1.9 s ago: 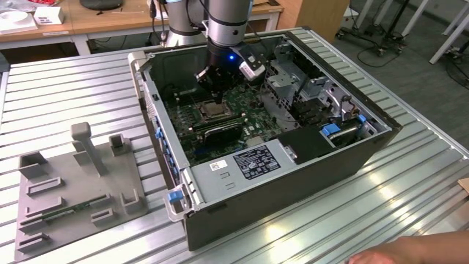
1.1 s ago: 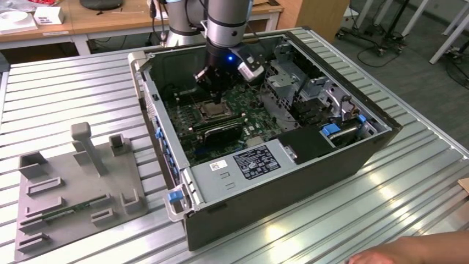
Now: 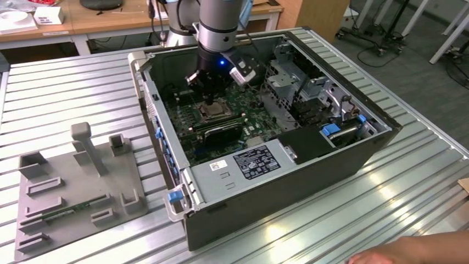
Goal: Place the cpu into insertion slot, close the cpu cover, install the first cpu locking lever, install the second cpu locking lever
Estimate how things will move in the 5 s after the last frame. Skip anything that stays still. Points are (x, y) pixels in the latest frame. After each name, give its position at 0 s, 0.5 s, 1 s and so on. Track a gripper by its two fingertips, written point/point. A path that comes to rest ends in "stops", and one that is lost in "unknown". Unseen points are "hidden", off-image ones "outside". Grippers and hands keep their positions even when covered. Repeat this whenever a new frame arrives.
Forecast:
gripper: (210, 104)/(210, 104) (209, 105)/(209, 105) (209, 107)/(209, 107) (208, 108)/(208, 108) (206, 110)/(206, 110) stops

